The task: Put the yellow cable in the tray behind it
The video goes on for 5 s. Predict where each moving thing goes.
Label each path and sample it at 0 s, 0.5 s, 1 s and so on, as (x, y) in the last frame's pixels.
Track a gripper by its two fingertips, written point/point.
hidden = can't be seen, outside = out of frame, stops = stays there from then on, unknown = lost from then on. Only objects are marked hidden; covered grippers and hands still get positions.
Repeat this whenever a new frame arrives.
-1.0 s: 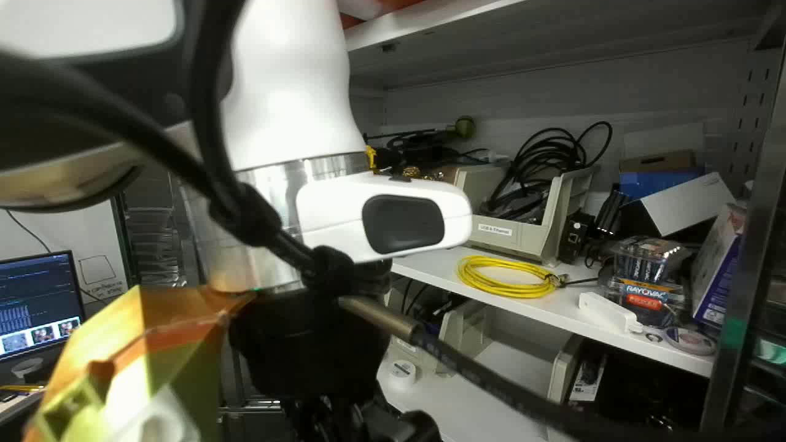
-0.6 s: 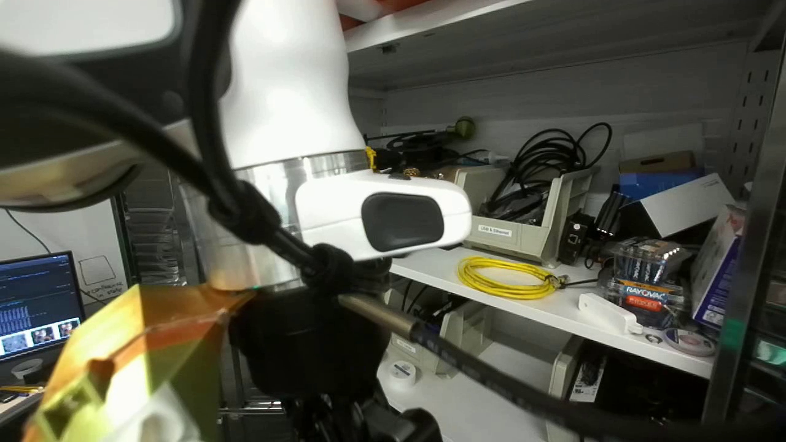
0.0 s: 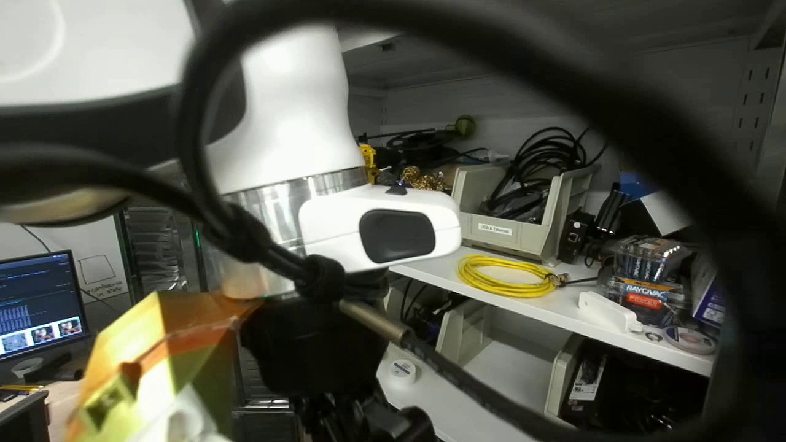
yellow cable coil: (508, 277) (508, 277) (508, 277) (508, 277) (508, 277) (508, 277) (506, 279) (500, 279) (478, 255) (473, 189) (492, 171)
gripper: outside (430, 404)/(376, 366) (482, 301)/(442, 270) (531, 295)/(507, 259) (538, 293)/(522, 259) (527, 309)/(514, 276) (523, 309)/(515, 292) (520, 308)/(517, 304) (504, 273)/(500, 268) (493, 194)/(488, 190) (530, 169)/(526, 164)

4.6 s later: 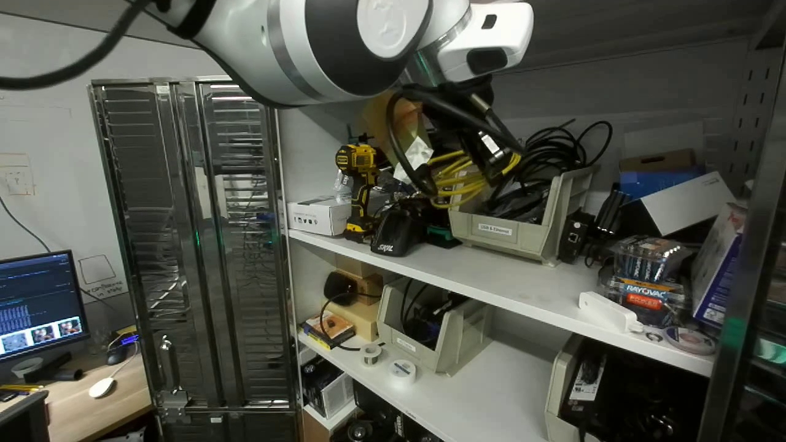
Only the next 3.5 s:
yellow cable coil: (473, 174) (497, 171) (521, 167) (518, 178) (509, 196) stops
gripper: (496, 182)/(492, 178) (542, 172)/(538, 168) (537, 174)/(534, 170) (537, 187)/(532, 180) (540, 201)/(522, 177) (518, 191)/(492, 161) (483, 259)/(452, 223) (429, 309)/(388, 265)

